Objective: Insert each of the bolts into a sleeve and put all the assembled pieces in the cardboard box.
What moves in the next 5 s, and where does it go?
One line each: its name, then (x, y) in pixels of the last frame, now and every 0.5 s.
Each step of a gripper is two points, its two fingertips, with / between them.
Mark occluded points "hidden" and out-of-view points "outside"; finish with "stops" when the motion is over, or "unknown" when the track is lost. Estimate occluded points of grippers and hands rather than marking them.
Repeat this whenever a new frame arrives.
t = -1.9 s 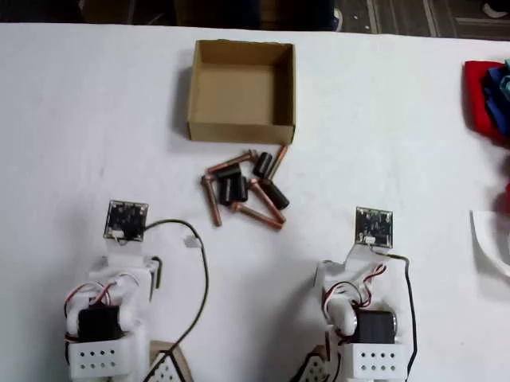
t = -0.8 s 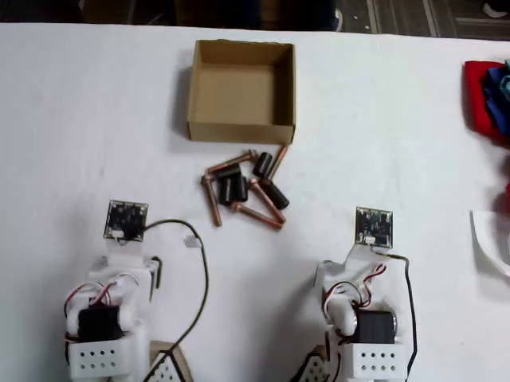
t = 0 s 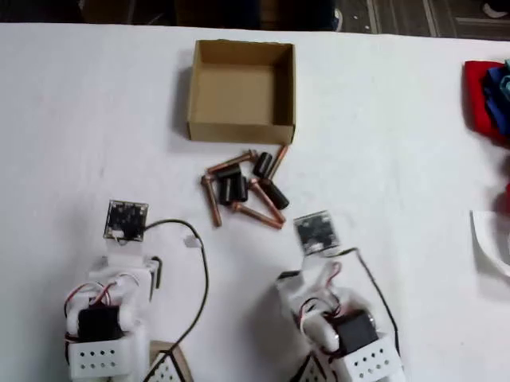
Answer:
right gripper: (287, 275)/(295, 274) (253, 233)/(260, 232) (341, 169)/(351, 168) (376, 140)/(387, 138) (267, 172)/(283, 166) (265, 181)/(284, 174) (263, 190)/(282, 181) (258, 199)/(277, 189) (258, 201)/(278, 190) (260, 200)/(280, 189) (264, 198)/(282, 188)

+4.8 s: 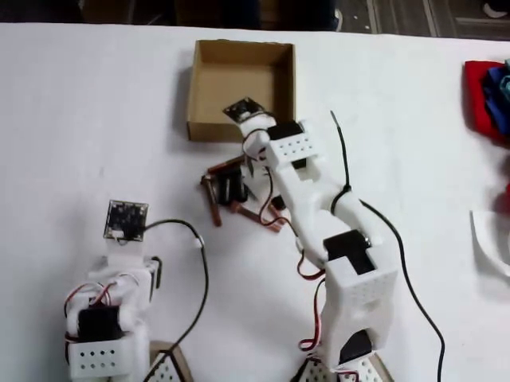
black sleeve: (274, 193) (274, 193) (274, 194) (275, 195) (276, 195) (281, 194) (288, 196) (312, 210) (317, 214) (318, 214) hidden
right gripper: (261, 199)/(280, 188) (268, 197)/(285, 187) (268, 197)/(285, 188) (269, 198)/(285, 189) (270, 199)/(285, 191) (276, 200)/(289, 192) (284, 202)/(298, 195) (307, 218)/(321, 210) (312, 221)/(325, 214) (313, 221)/(327, 214) (323, 221)/(337, 213)

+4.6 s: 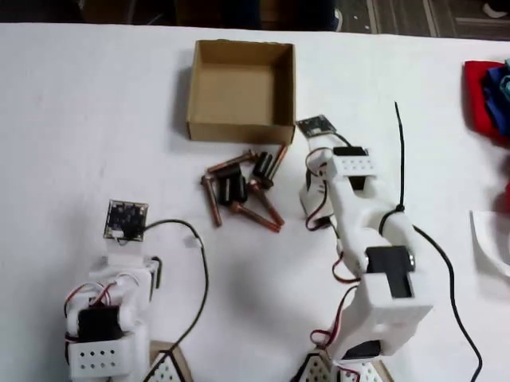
black sleeve: (319, 214) hidden hidden hidden hidden hidden hidden hidden hidden hidden (290, 181)
copper bolt: (211, 201) (211, 201) (211, 201) (211, 201) (211, 201) (211, 201) (208, 203) (201, 208) (199, 189) (198, 166) (197, 142)
left gripper: (121, 285)/(131, 286) (121, 285)/(131, 286) (75, 210)/(97, 207) (101, 196)/(127, 194) (166, 202)/(189, 202) (193, 195)/(215, 195) (195, 193)/(214, 193) (193, 201)/(204, 199) (192, 183)/(203, 181) (191, 158)/(203, 157) (190, 134)/(203, 133)
right gripper: (314, 221)/(328, 214) (325, 220)/(339, 213) (325, 222)/(339, 215) (324, 223)/(339, 216) (324, 223)/(339, 216) (324, 223)/(339, 216) (324, 223)/(339, 216) (324, 223)/(339, 216) (312, 211)/(327, 204) (297, 196)/(312, 190) (281, 181)/(296, 176)

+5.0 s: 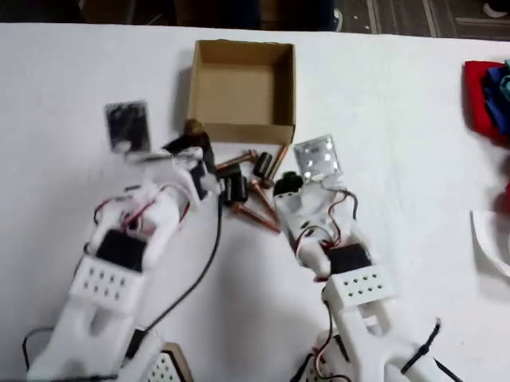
black sleeve: (290, 181) (284, 163) (288, 166) stops
copper bolt: (197, 142) (224, 132) (262, 99) (279, 121) (283, 129) (278, 124) (281, 124) (279, 118) (279, 120) (279, 122) (280, 124)
left gripper: (190, 134)/(203, 133) (215, 122)/(232, 123) (253, 88)/(270, 94) (272, 108)/(289, 113) (277, 115)/(294, 120) (271, 111)/(287, 115) (274, 110)/(291, 115) (271, 104)/(289, 108) (269, 106)/(287, 109) stops
right gripper: (281, 181)/(296, 176) (274, 156)/(289, 150) (278, 158)/(293, 152) stops

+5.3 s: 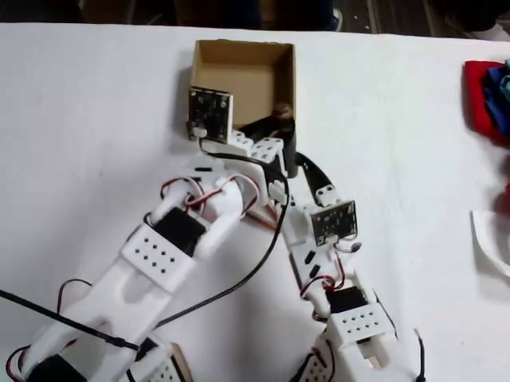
black sleeve: (289, 166) (289, 167) hidden hidden (288, 166) (304, 128) (296, 95) hidden hidden hidden hidden
copper bolt: (284, 132) (286, 144) (287, 159) hidden (288, 169) (305, 132) (295, 99) (284, 106) (279, 109) stops
left gripper: (276, 116)/(292, 119) (279, 131)/(296, 135) (279, 144)/(317, 157) (280, 131)/(327, 146) (233, 107)/(280, 118) (104, 169)/(148, 169) (121, 203)/(161, 200) (127, 206)/(166, 204) stops
right gripper: (280, 159)/(295, 153) (279, 160)/(295, 154) (278, 160)/(294, 155) (277, 162)/(293, 155) (277, 162)/(295, 156) (292, 123)/(312, 117) (285, 90)/(302, 87) (276, 95)/(292, 93) (272, 100)/(288, 98) (269, 103)/(286, 100) (267, 101)/(292, 98)

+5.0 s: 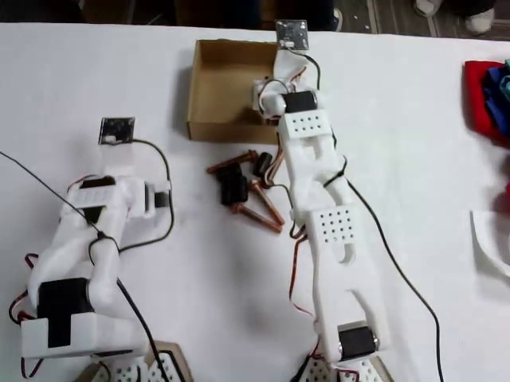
black sleeve: (262, 165) (262, 165) (262, 165) (262, 165) hidden hidden (264, 166) (268, 170) (328, 188) (320, 197) (321, 197)
right gripper: (267, 101)/(292, 98) (267, 99)/(293, 95) (281, 91)/(308, 88) (285, 112)/(313, 107) (257, 180)/(280, 173) (251, 169)/(274, 168) (254, 168)/(274, 167) (261, 173)/(276, 173) (320, 190)/(335, 189) (313, 200)/(328, 197) (314, 199)/(329, 196)

